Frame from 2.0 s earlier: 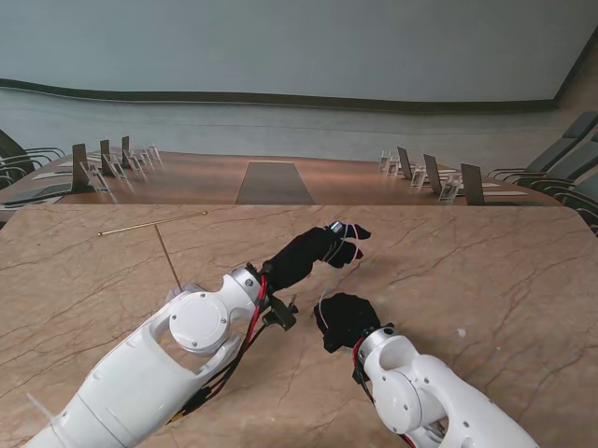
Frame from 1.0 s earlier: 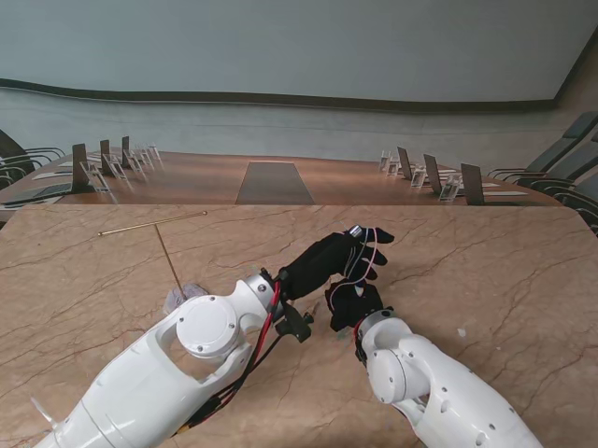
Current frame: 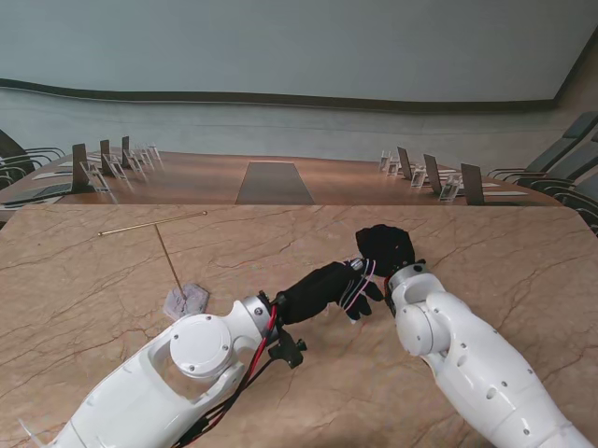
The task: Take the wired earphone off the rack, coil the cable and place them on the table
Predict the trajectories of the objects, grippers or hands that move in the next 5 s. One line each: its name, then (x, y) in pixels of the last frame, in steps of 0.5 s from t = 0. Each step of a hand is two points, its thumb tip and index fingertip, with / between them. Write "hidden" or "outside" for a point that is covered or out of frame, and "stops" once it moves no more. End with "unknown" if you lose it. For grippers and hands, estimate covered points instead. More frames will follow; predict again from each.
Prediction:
pink and blue wired earphone: (358, 285) (348, 290) (344, 291) (334, 289) (330, 273) (327, 264) (325, 262) (322, 254) (323, 252) (321, 252) (324, 257)
left robot hand: (361, 262)/(382, 298) (355, 270)/(382, 284) (349, 269)/(374, 284) (338, 263)/(360, 278) (332, 248)/(355, 263) (329, 237)/(353, 251) (327, 233)/(351, 247) (322, 229)/(347, 242) (319, 227)/(344, 239) (318, 229)/(343, 240) (321, 235)/(347, 247)
right robot hand: (366, 256)/(360, 245) (366, 239)/(360, 229) (364, 242)/(357, 236) (359, 257)/(351, 254) (344, 283)/(336, 279) (331, 306)/(323, 302) (326, 321)/(318, 317) (329, 339)/(320, 330) (350, 337)/(344, 328) (364, 310)/(364, 300) (362, 276)/(362, 265)

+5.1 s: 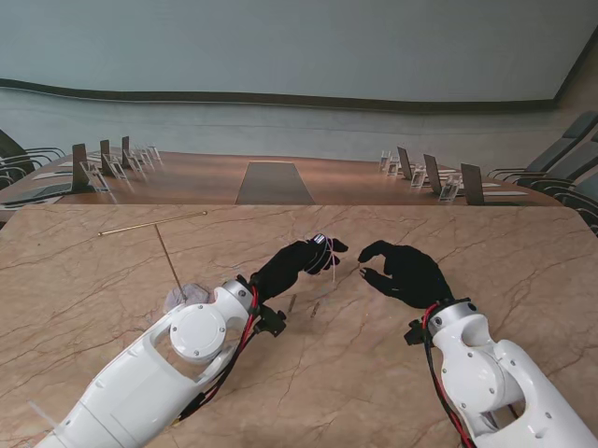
right robot hand: (361, 271)/(360, 260) (349, 276)/(348, 256) (339, 278)/(342, 253) (331, 278)/(339, 251) (327, 278)/(336, 247) (319, 285)/(336, 256) (312, 287)/(331, 259) (312, 283)/(331, 256) (309, 285)/(330, 259) (309, 287)/(327, 260) (326, 275)/(333, 250)

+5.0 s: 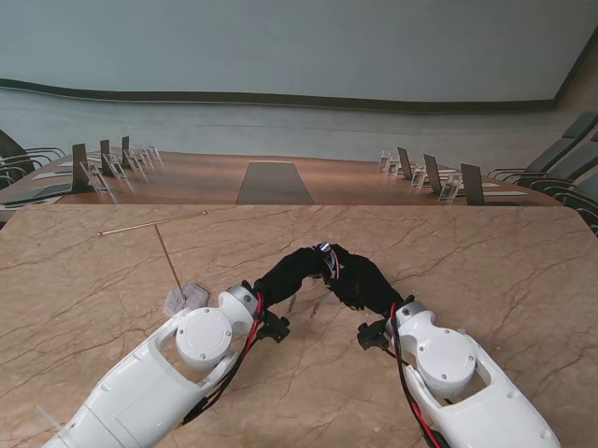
pink and blue wired earphone: (331, 263) (323, 265) (326, 264) (329, 265) (331, 265) (331, 264) (326, 258) (326, 259) (326, 260) (330, 256) (342, 259)
left robot hand: (328, 245)/(349, 254) (328, 246)/(346, 255) (327, 245)/(346, 253) (329, 245)/(346, 253) (332, 247)/(348, 254) (334, 249)/(345, 256) (333, 251)/(336, 261) (332, 248)/(339, 255) (331, 245)/(342, 248) (329, 241)/(342, 244) (331, 246)/(340, 256)
right robot hand: (326, 275)/(333, 250) (316, 282)/(328, 256) (321, 288)/(330, 264) (325, 290)/(332, 267) (327, 291)/(334, 267) (328, 286)/(336, 262) (326, 272)/(336, 247) (321, 278)/(331, 254) (316, 285)/(326, 261) (318, 279)/(330, 256) (342, 274)/(339, 259)

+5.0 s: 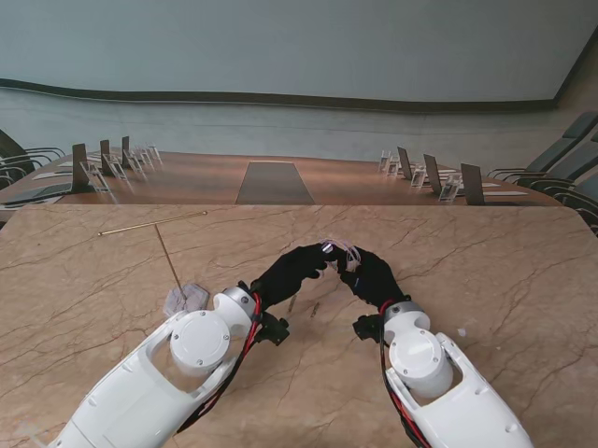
pink and blue wired earphone: (342, 259) (341, 262) (340, 271) (339, 290) (345, 321) (347, 312) (346, 311) (341, 304) (341, 310) (336, 313) (330, 316)
left robot hand: (331, 246)/(340, 256) (326, 252)/(336, 267) (308, 256)/(315, 271) (304, 269)/(307, 268) (309, 275)/(311, 271) (312, 276)/(314, 273) (310, 275)/(312, 270) (308, 274)/(310, 269) (316, 276)/(321, 270) (331, 284)/(337, 276) (337, 293)/(342, 280)
right robot hand: (342, 274)/(339, 259) (344, 273)/(341, 260) (351, 275)/(346, 266) (355, 291)/(347, 280) (359, 310)/(352, 300) (361, 300)/(352, 292) (361, 296)/(350, 289) (357, 289)/(345, 286) (354, 293)/(342, 294) (347, 297)/(336, 296) (343, 296)/(334, 290)

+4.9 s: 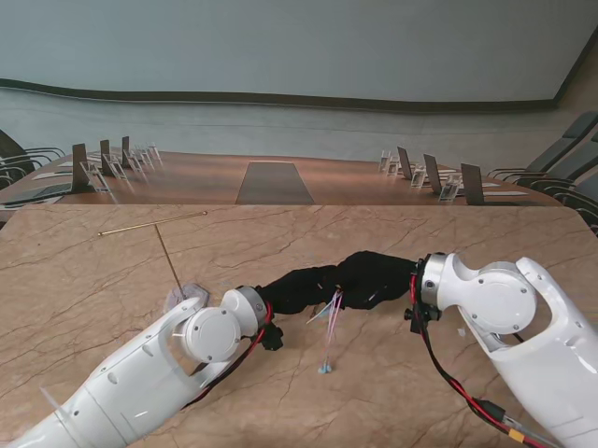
pink and blue wired earphone: (329, 316) (334, 316) (340, 316) (344, 315) (341, 317) (338, 318) (340, 313) (343, 310) (349, 306) stops
left robot hand: (336, 291)/(341, 279) (339, 298)/(343, 284) (341, 305)/(346, 289) (342, 310)/(347, 293) (343, 310)/(346, 293) (339, 308)/(343, 292) (336, 304)/(341, 293) (332, 305)/(336, 294) (329, 309)/(333, 299) (327, 313)/(331, 303) (331, 320)/(335, 300)
right robot hand: (342, 297)/(334, 290) (345, 294)/(335, 289) (347, 292)/(336, 288) (349, 291)/(335, 288) (344, 293)/(331, 289) (344, 292)/(331, 289) (348, 291)/(335, 289) (351, 287)/(339, 289) (354, 282)/(342, 287) stops

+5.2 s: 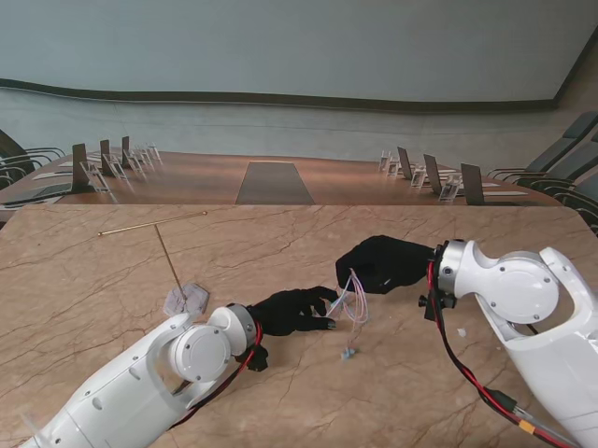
pink and blue wired earphone: (350, 304) (344, 305) (345, 305) (341, 307) (344, 307) (347, 305) (348, 306) (350, 309) (349, 309) (345, 308) (338, 304)
left robot hand: (335, 324)/(337, 298) (341, 323)/(340, 295) (343, 312)/(342, 291) (339, 307)/(342, 291) (332, 308)/(338, 295) stops
right robot hand: (353, 281)/(342, 286) (348, 283)/(335, 286) (345, 284)/(334, 286) (345, 286)/(334, 287) (346, 285)/(335, 287) (349, 281)/(338, 286) (350, 283)/(339, 288) (354, 284)/(343, 289) (352, 285)/(341, 291) (347, 285)/(336, 290) (342, 283)/(330, 286)

